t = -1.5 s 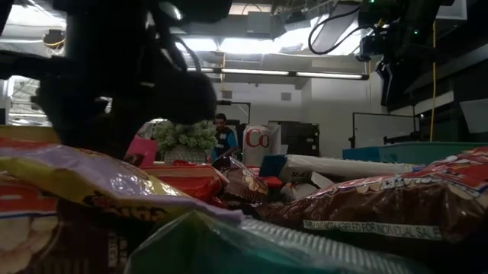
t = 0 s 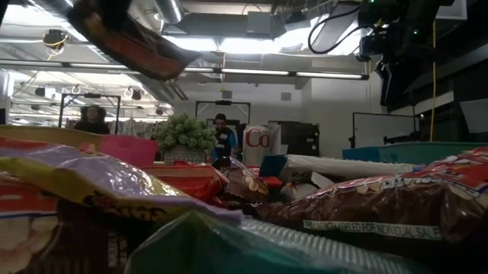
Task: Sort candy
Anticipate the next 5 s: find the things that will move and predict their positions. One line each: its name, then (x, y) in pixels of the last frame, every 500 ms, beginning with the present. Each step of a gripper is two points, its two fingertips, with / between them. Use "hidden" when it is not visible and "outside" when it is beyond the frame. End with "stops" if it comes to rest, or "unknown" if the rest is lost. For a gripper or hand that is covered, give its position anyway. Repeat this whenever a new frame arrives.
robot's left gripper: (92, 31)/(98, 28) outside outside outside outside outside (190, 97)/(205, 101) (226, 86)/(230, 90) (212, 49)/(217, 49) (191, 68)/(194, 63) (173, 66)/(178, 55)
robot's right gripper: (386, 103)/(382, 103) (386, 103)/(382, 103) (386, 103)/(382, 103) (378, 90)/(371, 95) (375, 88)/(368, 93) (372, 83)/(364, 89) (365, 74)/(357, 82) (367, 75)/(359, 82) (364, 73)/(356, 81) (357, 72)/(351, 80) (333, 70)/(334, 78)

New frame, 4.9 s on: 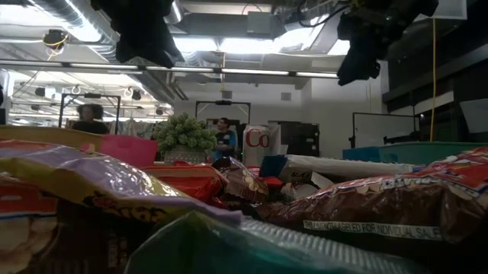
white bar with blue ends: hidden hidden hidden hidden hidden hidden hidden hidden hidden (284, 119) (248, 41)
robot's left gripper: (174, 65)/(178, 55) (174, 67)/(179, 57) (174, 67)/(179, 57) (174, 67)/(179, 57) (174, 67)/(179, 57) (174, 68)/(178, 58) (174, 68)/(178, 58) (175, 68)/(180, 59) (175, 68)/(180, 59) (188, 53)/(187, 47) (212, 26)/(205, 23)
robot's right gripper: (337, 73)/(339, 81) (311, 78)/(316, 86) (301, 115)/(310, 119) (293, 147)/(306, 151) (297, 170)/(310, 171) (294, 180)/(308, 181) (297, 182)/(309, 183) (299, 181)/(307, 181) (297, 166)/(304, 168) (278, 108)/(281, 117) (248, 14)/(245, 32)

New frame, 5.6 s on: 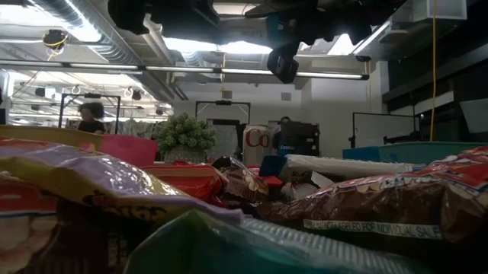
white bar with blue ends: (246, 31) (242, 33) (242, 34) (196, 48) (92, 84) (47, 100) hidden hidden hidden hidden hidden
robot's left gripper: (237, 37)/(231, 39) (235, 37)/(234, 37) (235, 37)/(234, 37) (203, 49)/(202, 48) (74, 78)/(72, 76) (26, 94)/(24, 92) (38, 96)/(31, 92) (110, 84)/(109, 80) (122, 78)/(123, 73) stops
robot's right gripper: (247, 14)/(245, 32) (245, 19)/(243, 36) (245, 21)/(243, 40) (250, 9)/(244, 48) (249, 59)/(252, 85) (257, 90)/(265, 108) (258, 90)/(265, 108) (268, 112)/(279, 122) (272, 152)/(283, 158) (283, 163)/(293, 165) (286, 169)/(296, 169)

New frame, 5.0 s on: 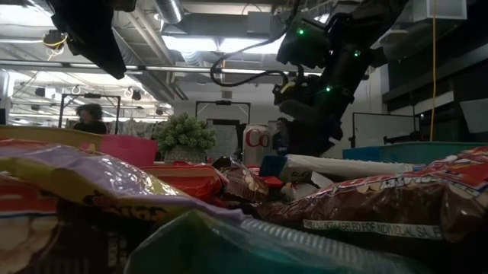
small red candy packet: hidden hidden hidden hidden (162, 69) (129, 84) hidden hidden hidden hidden hidden
robot's left gripper: (123, 78)/(124, 73) (126, 77)/(127, 72) (148, 61)/(147, 57) (176, 29)/(174, 23) outside outside stops
robot's right gripper: (286, 169)/(296, 169) (287, 182)/(295, 180) (289, 179)/(291, 179) (221, 100)/(223, 102) (148, 63)/(151, 66) (124, 78)/(127, 81) (122, 68)/(137, 82) (164, 112)/(177, 123) (227, 155)/(238, 153) (226, 156)/(237, 155) (220, 156)/(232, 155)

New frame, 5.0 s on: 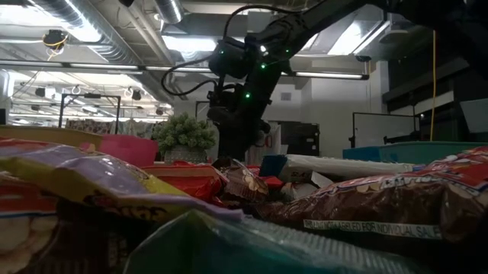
robot's left gripper: outside (182, 2)/outside (232, 39)/(235, 33) (260, 106)/(267, 105) (243, 143)/(250, 142) (235, 152)/(241, 151) (231, 172)/(238, 172) (245, 179)/(252, 178) (262, 155)/(267, 153) (267, 149)/(270, 151) (251, 164)/(249, 167)
robot's right gripper: (220, 156)/(232, 155) (252, 112)/(257, 113) (321, 75)/(320, 78) (355, 86)/(355, 91) (354, 102)/(353, 104) stops

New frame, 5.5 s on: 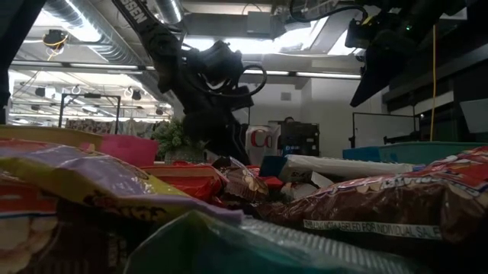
white bar with blue ends: hidden hidden hidden (274, 151) (282, 127) (258, 112) (226, 100) (139, 96) (52, 91) hidden hidden
robot's left gripper: (250, 166)/(246, 169) (244, 182)/(242, 184) (245, 179)/(245, 180) (265, 156)/(267, 155) (284, 122)/(286, 119) (259, 102)/(260, 97) (223, 97)/(223, 92) (160, 73)/(158, 68) (52, 84)/(48, 82) (27, 107)/(21, 108) (91, 116)/(94, 110)
robot's right gripper: (353, 100)/(352, 104) (353, 100)/(352, 104) (353, 100)/(352, 104) (353, 100)/(352, 103) (353, 100)/(352, 103) (358, 103)/(356, 106) (360, 104)/(358, 107) (360, 104)/(358, 107) (356, 99)/(353, 104) (340, 85)/(338, 93) (291, 66)/(291, 78)

